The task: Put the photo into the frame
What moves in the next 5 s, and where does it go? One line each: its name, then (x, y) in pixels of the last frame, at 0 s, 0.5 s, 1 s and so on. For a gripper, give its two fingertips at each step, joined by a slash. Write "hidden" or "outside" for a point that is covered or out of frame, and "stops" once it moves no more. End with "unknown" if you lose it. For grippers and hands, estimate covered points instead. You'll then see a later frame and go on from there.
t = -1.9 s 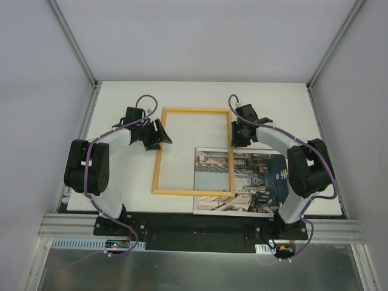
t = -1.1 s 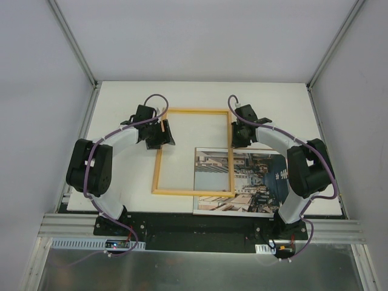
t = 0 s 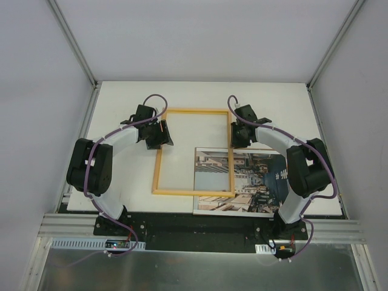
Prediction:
wooden picture frame: (195, 152) (196, 152) (197, 152) (198, 153) (201, 153) (205, 152) (210, 152) (212, 152) (214, 152) (216, 152) (218, 152)
robot's left gripper: (162, 147)/(173, 144) (163, 148)/(173, 144) (164, 149)/(174, 144) (165, 149)/(174, 144) (169, 148)/(177, 143) (173, 147)/(179, 142) (179, 144)/(182, 141) (182, 142)/(184, 139) (184, 144)/(187, 140) (187, 143)/(188, 141) (188, 144)/(189, 142)
robot's right gripper: (231, 147)/(235, 147) (229, 147)/(233, 147) (230, 145)/(237, 146) (227, 146)/(235, 146) (225, 147)/(232, 148) (224, 147)/(232, 148) (224, 147)/(232, 148) (225, 147)/(232, 148) (225, 147)/(232, 148) (229, 144)/(238, 145) (248, 140)/(265, 145)

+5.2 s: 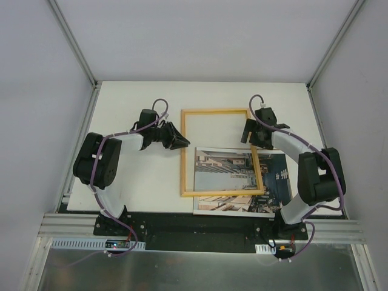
wooden picture frame: (219, 152) (217, 151) (214, 151) (210, 151) (206, 151) (204, 152) (204, 152) stops
robot's left gripper: (189, 144)/(190, 142) (189, 145)/(192, 140) (189, 143)/(192, 139) (186, 146)/(187, 144) (186, 147)/(186, 146) (186, 145)/(186, 145) (185, 142)/(186, 141) (185, 141)/(186, 141) (185, 140)/(186, 140) (186, 137)/(186, 137) (184, 136)/(184, 136)
robot's right gripper: (244, 141)/(262, 146) (239, 143)/(255, 149) (235, 142)/(251, 148) (229, 143)/(244, 148) (227, 142)/(241, 148) (225, 142)/(241, 147) stops

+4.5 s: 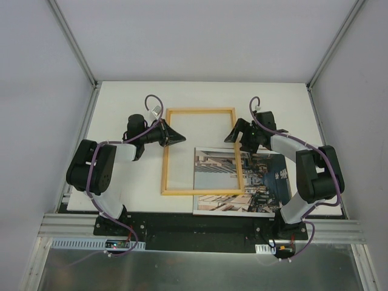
robot's left gripper: (185, 137)/(186, 137) (184, 136)/(184, 136) (183, 135)/(183, 135) (182, 135)/(182, 134) (183, 135)/(183, 135) (184, 136)/(184, 136) (184, 137)/(184, 137) (184, 140)/(184, 139) (183, 143)/(184, 141) (182, 147)/(185, 142) (179, 149)/(185, 141)

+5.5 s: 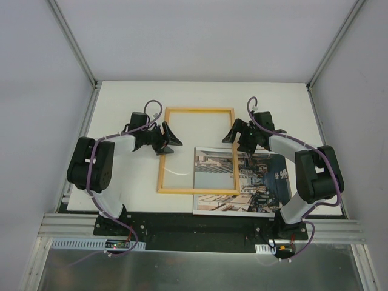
wooden picture frame: (199, 150) (199, 150) (199, 150) (197, 150) (193, 150) (193, 150) (193, 150) (193, 150) (193, 150) (190, 148) (185, 145)
robot's left gripper: (174, 150)/(182, 143) (168, 152)/(178, 146) (163, 154)/(174, 148) (159, 152)/(170, 147) (156, 149)/(167, 143) (155, 152)/(166, 146) (156, 153)/(166, 147) (154, 153)/(164, 147) (152, 153)/(162, 147) stops
robot's right gripper: (223, 141)/(237, 149) (223, 141)/(237, 149) (223, 141)/(237, 149) (221, 142)/(235, 149) (207, 141)/(222, 146) (214, 144)/(230, 149) (224, 162)/(238, 165) (228, 167)/(235, 168) (227, 167)/(231, 167) stops

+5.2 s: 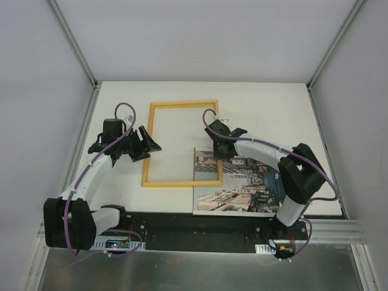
wooden picture frame: (183, 143) (160, 137) (148, 138) (152, 141) (152, 142) (152, 143) (152, 143) (150, 143) (144, 141) stops
robot's left gripper: (151, 154)/(161, 147) (150, 151)/(160, 144) (149, 151)/(159, 144) (149, 154)/(159, 148) (149, 155)/(159, 148) (156, 159)/(167, 153) (188, 159)/(200, 156) (192, 160)/(204, 157) (189, 162)/(201, 159) (192, 161)/(205, 159) (192, 164)/(204, 161)
robot's right gripper: (219, 157)/(222, 157) (188, 145)/(191, 145) (182, 149)/(185, 148) (188, 154)/(190, 154) (185, 159)/(191, 159) (189, 147)/(200, 148) (233, 150)/(245, 154) (242, 156)/(254, 160) (249, 155)/(262, 161) (280, 155)/(296, 169) (279, 151)/(291, 166)

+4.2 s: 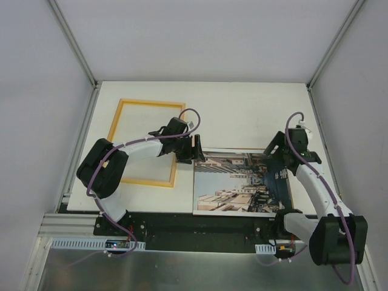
robot's right gripper: (268, 152)/(284, 162) (280, 156)/(294, 171) (279, 150)/(291, 165) stops

